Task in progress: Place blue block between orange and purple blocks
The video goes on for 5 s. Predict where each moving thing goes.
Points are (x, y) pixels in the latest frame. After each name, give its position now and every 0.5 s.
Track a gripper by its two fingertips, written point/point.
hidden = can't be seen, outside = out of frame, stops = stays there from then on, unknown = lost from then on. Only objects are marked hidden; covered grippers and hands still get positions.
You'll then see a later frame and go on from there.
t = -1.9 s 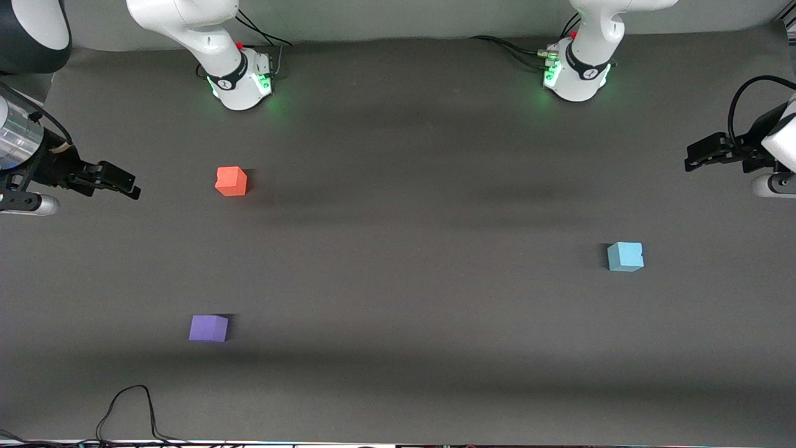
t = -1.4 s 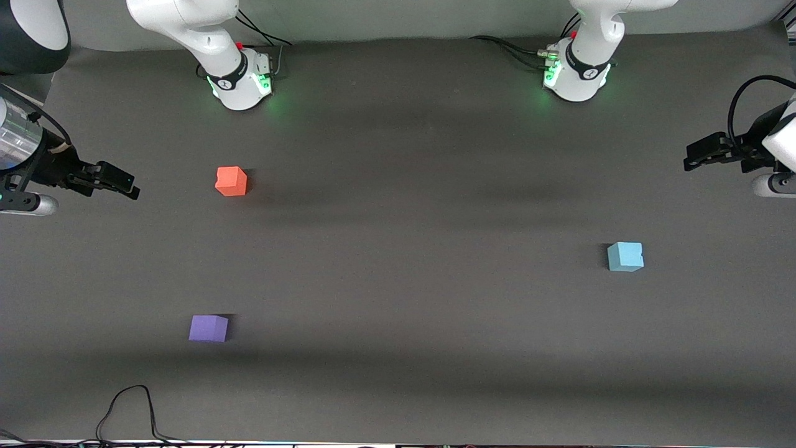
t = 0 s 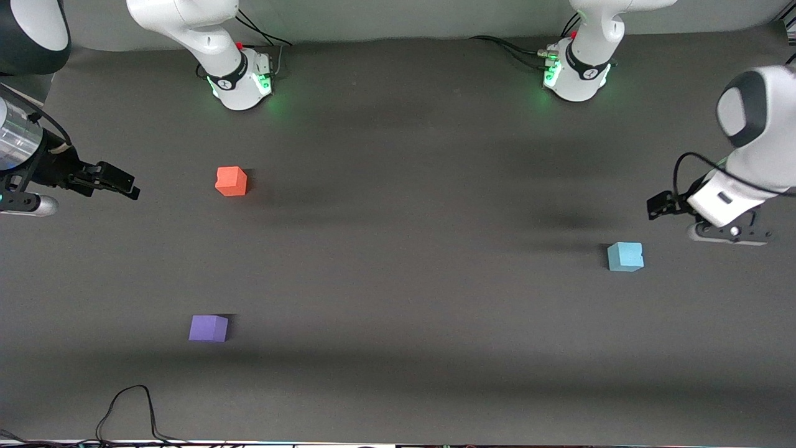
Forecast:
light blue block: (626, 256) (626, 256) (626, 256) (627, 257) (632, 259) (574, 243) hidden (393, 219) (388, 221) hidden hidden
robot's left gripper: (651, 217)/(694, 220) (621, 249)/(659, 252) (610, 258)/(645, 261) (614, 260)/(637, 262) (625, 262)/(645, 264) (569, 248)/(592, 247) (440, 228)/(460, 225) (380, 223)/(398, 220) (376, 226)/(397, 222) (383, 238)/(417, 231) (487, 239)/(529, 231)
robot's right gripper: (94, 192)/(136, 195) (95, 192)/(136, 195) (95, 193)/(136, 195) (95, 193)/(137, 196) (95, 193)/(137, 196) (95, 193)/(137, 196) (96, 194)/(138, 196) (99, 196)/(141, 199) (110, 202)/(152, 204) (112, 202)/(154, 204) (176, 196)/(219, 190)

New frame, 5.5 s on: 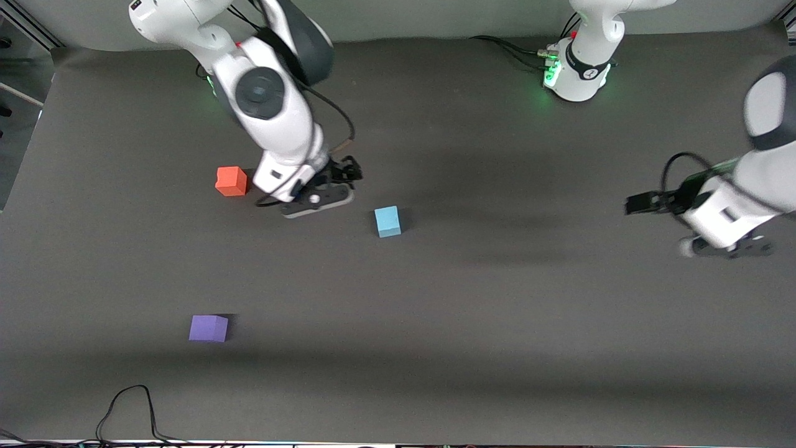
light blue block: (388, 221) (388, 221) (388, 221) (388, 221) (362, 222) (276, 223) (190, 225) (186, 241) (217, 251) stops
robot's left gripper: (629, 209)/(674, 209) (661, 185)/(709, 186) (678, 177)/(729, 178) (679, 173)/(731, 175) (676, 175)/(728, 177) (677, 175)/(730, 177) (676, 174)/(729, 177) (676, 175)/(728, 178) (675, 175)/(728, 179) stops
robot's right gripper: (310, 196)/(350, 186) (360, 209)/(395, 203) (370, 220)/(402, 214) (371, 224)/(400, 219) (375, 225)/(393, 222) (289, 218)/(312, 217) (163, 223)/(185, 221) (178, 242)/(197, 240) (207, 253)/(224, 250) (210, 255)/(227, 253) (204, 257)/(233, 253)

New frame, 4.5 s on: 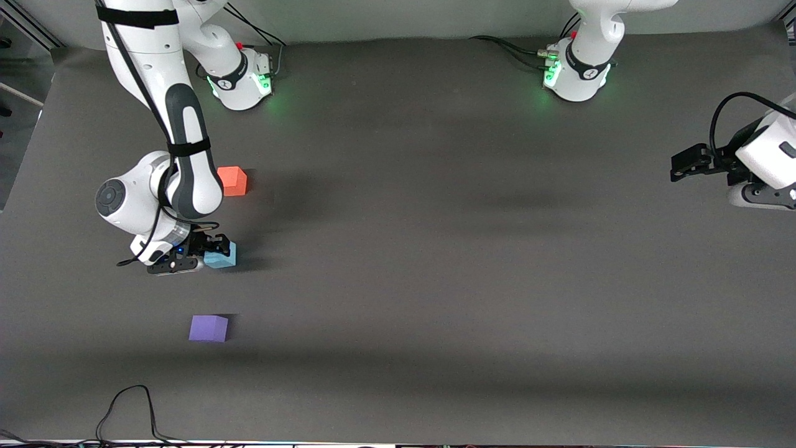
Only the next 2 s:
robot's right gripper: (210, 255)/(227, 253) (204, 257)/(233, 253) (187, 258)/(218, 250) (131, 215)/(170, 207) (102, 181)/(147, 175)

